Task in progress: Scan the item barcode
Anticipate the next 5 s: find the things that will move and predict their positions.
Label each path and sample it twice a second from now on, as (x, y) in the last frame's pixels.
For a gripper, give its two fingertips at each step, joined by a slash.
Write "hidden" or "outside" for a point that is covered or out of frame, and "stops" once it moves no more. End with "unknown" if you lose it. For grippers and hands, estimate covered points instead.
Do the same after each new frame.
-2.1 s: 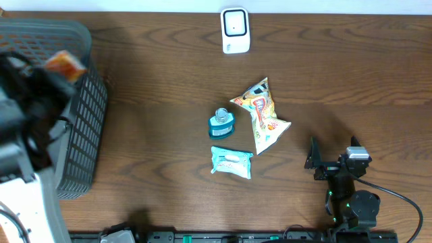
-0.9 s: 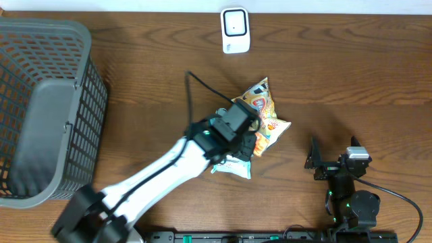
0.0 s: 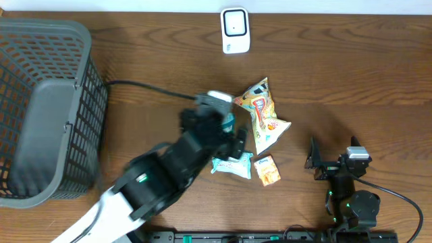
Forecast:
small orange tissue pack: (267, 171) (267, 171) (267, 171) (267, 171) (267, 171) (267, 171) (267, 171) (267, 171) (267, 171) (274, 171) (280, 171)
robot's left gripper: (211, 110)/(248, 125) (44, 24)/(109, 16) outside/(66, 10) (17, 69)/(90, 69) outside/(35, 158) outside/(20, 190) outside outside outside outside outside
robot's right gripper: (313, 137)/(350, 137) (313, 137)/(350, 137) (313, 137)/(350, 137) (313, 137)/(350, 137) (311, 137)/(347, 137) (285, 153)/(289, 152) (274, 166)/(274, 166) (270, 169)/(270, 169) (268, 172)/(268, 172) (289, 154)/(292, 156) (291, 177)/(298, 187)

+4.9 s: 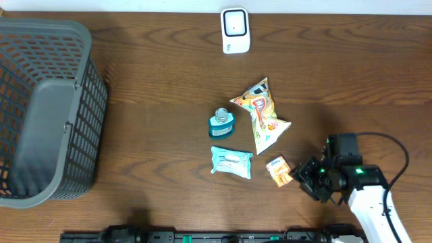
small orange tissue pack: (280, 171) (278, 169) (275, 168) (275, 168) (267, 168) (259, 170) (256, 176) (257, 177) (258, 165) (275, 131) (297, 90)
robot's left gripper: outside outside outside outside outside outside (3, 192)/(78, 179) (102, 132)/(147, 142) (130, 141)/(165, 151) (135, 154)/(168, 162) (136, 157)/(168, 165)
robot's right gripper: (290, 173)/(299, 183) (287, 177)/(290, 182) (284, 167)/(289, 179) (281, 167)/(286, 177) (274, 169)/(274, 169) (263, 173)/(263, 173) (262, 184)/(262, 184) (262, 183)/(262, 183) (262, 177)/(262, 177) (281, 130)/(281, 130) (314, 83)/(314, 83)

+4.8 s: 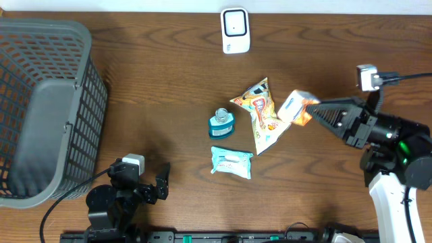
small orange tissue pack: (298, 108) (294, 62) (269, 24) (232, 14) (243, 19) (304, 49) (366, 79) (427, 109) stops
robot's right gripper: (306, 107)/(306, 107) (302, 66)/(302, 66) (275, 27)/(275, 27) (239, 11)/(239, 11) (251, 23)/(251, 23) (399, 30)/(399, 30) outside (427, 36)/outside (310, 51)/(341, 63) (249, 106)/(275, 101) (263, 109)/(271, 108)

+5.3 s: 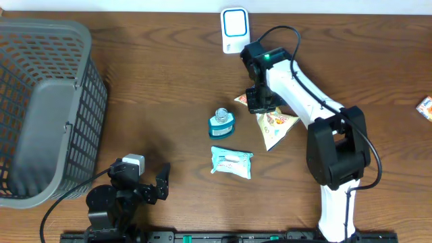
yellow snack bag: (269, 113) (275, 110) (282, 107) (272, 111) (267, 113) (267, 113) (267, 113) (267, 112) (266, 111) (262, 111) (270, 113)
teal mouthwash bottle: (221, 124) (221, 124) (221, 124) (221, 124) (221, 124) (221, 124) (221, 124) (220, 124) (213, 122) stops
robot's right gripper: (263, 111)/(263, 111) (278, 108)/(278, 108) (284, 103)/(285, 103) (285, 110)/(286, 110) (287, 108)/(287, 108) (310, 122)/(329, 122) (257, 135)/(291, 126) (251, 134)/(278, 119) (275, 135)/(279, 133) (267, 123)/(267, 123) (264, 132)/(264, 132)

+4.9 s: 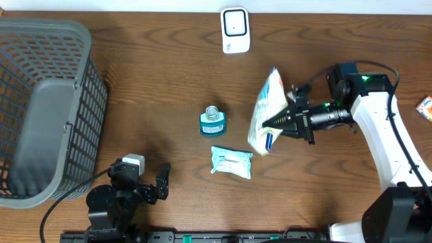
yellow snack bag: (269, 113) (275, 116) (296, 107) (326, 91) (252, 45) (228, 12) (250, 15) (272, 18) (294, 20) (343, 53) (392, 85)
robot's right gripper: (264, 127)/(264, 127) (264, 125)/(264, 125) (299, 120)/(299, 120) (308, 111)/(308, 111) (237, 66)/(237, 66) (217, 21)/(217, 21) (229, 15)/(229, 15) (222, 20)/(222, 20) (304, 28)/(304, 28) (410, 85)/(410, 85) (422, 60)/outside

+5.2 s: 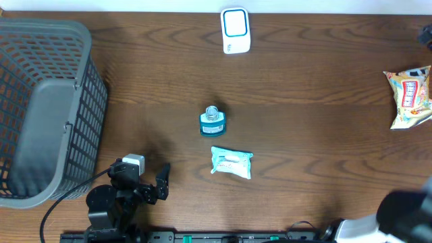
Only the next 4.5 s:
teal mouthwash bottle: (213, 122) (213, 122) (213, 122) (213, 122) (212, 119) (211, 127) (243, 91) (287, 90) (292, 122) (292, 122)
robot's right gripper: (425, 24)/outside (258, 70)/(289, 54) (220, 121)/(227, 90) (209, 131)/(212, 101) (210, 120)/(211, 111) (209, 125)/(210, 117) (253, 74)/(258, 71) (300, 90)/(302, 91) (307, 115)/(308, 116) (307, 116)/(308, 116)

